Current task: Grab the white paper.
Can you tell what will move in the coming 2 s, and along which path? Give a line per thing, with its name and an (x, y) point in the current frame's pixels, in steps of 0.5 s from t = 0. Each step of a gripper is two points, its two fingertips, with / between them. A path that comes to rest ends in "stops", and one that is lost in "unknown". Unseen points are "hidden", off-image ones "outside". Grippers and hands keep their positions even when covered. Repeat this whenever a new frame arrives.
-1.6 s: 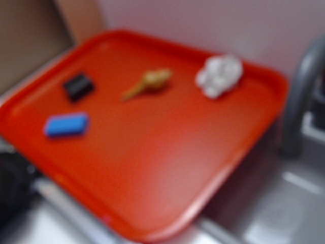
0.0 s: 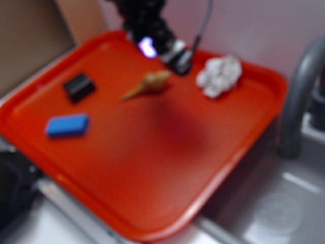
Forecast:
crumpled white paper: (219, 76) (221, 76) (223, 75) (206, 71) (162, 52)
black robot gripper: (133, 43)/(181, 73) (162, 58)/(203, 83) (191, 74)/(224, 93) (186, 76)/(214, 93) (140, 57)/(169, 74)

